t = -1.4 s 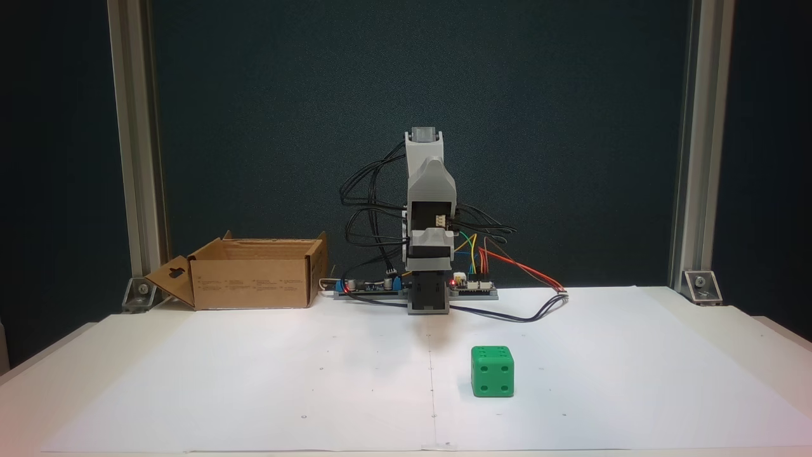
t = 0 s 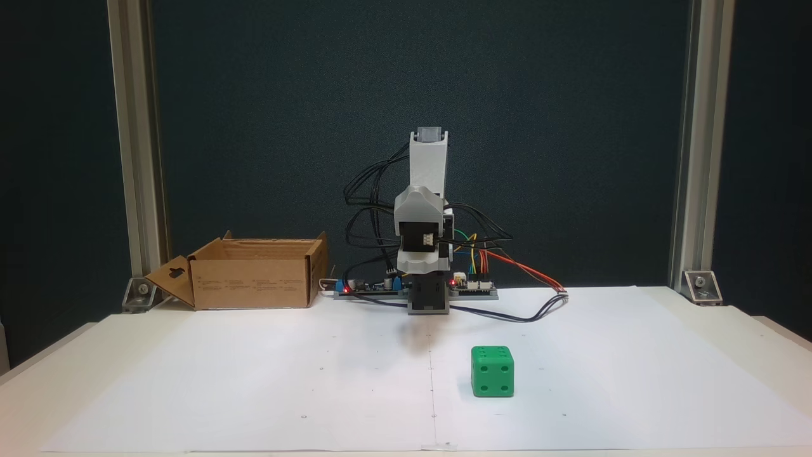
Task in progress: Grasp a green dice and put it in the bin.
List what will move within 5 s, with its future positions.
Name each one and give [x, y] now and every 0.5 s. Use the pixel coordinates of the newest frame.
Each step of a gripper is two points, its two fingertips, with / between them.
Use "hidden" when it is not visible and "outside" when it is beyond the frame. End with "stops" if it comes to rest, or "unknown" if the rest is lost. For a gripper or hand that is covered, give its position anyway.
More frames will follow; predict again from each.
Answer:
gripper: [419, 195]/[421, 251] [420, 195]/[423, 251] [419, 198]/[421, 253] [411, 217]/[418, 265] [411, 217]/[423, 243] [421, 205]/[433, 222] [453, 213]/[463, 226] [486, 262]/[489, 260] [489, 292]/[492, 282] [497, 312]/[498, 298] [500, 320]/[500, 305]

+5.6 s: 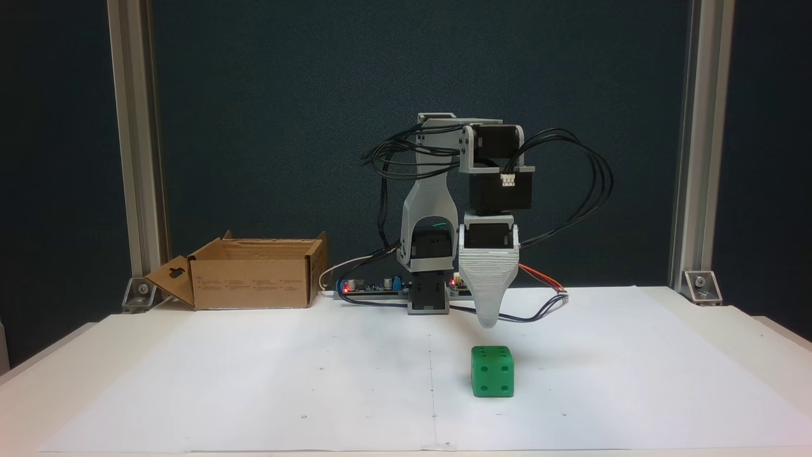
green dice: [492, 372] [492, 372] [492, 372] [492, 372] [492, 372] [492, 372] [491, 371] [478, 344] [449, 279] [395, 222] [287, 204]
gripper: [499, 341]/[499, 323] [500, 367]/[500, 346] [497, 382]/[497, 357] [497, 405]/[497, 377] [498, 414]/[499, 386] [496, 417]/[497, 390] [495, 409]/[496, 394] [482, 379]/[485, 368] [463, 253]/[469, 256] [382, 236]/[400, 245] [250, 203]/[272, 218]

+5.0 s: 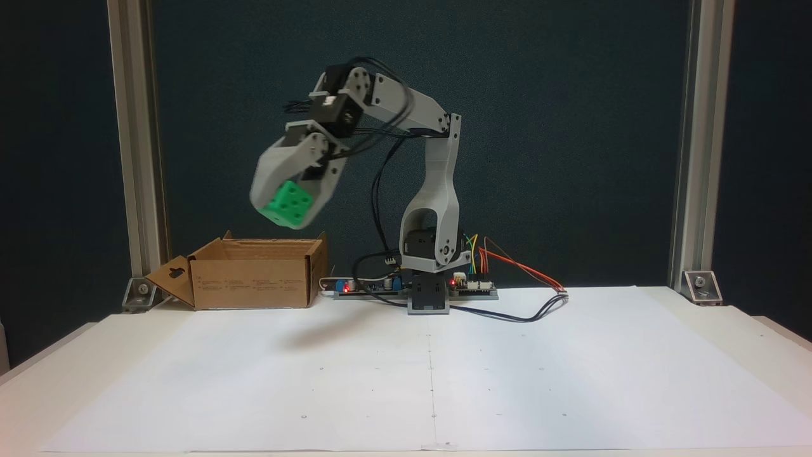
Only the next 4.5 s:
green dice: [287, 204] [246, 202] [247, 236] [256, 248] hidden hidden hidden hidden hidden hidden
gripper: [250, 203]/[272, 218] [215, 197]/[235, 210] [227, 233]/[244, 240] [237, 248]/[255, 253] [208, 234]/[242, 247] [145, 146]/[176, 184] [320, 97]/[329, 153] [449, 126]/[439, 182] [449, 171]/[441, 227] [446, 181]/[439, 236]

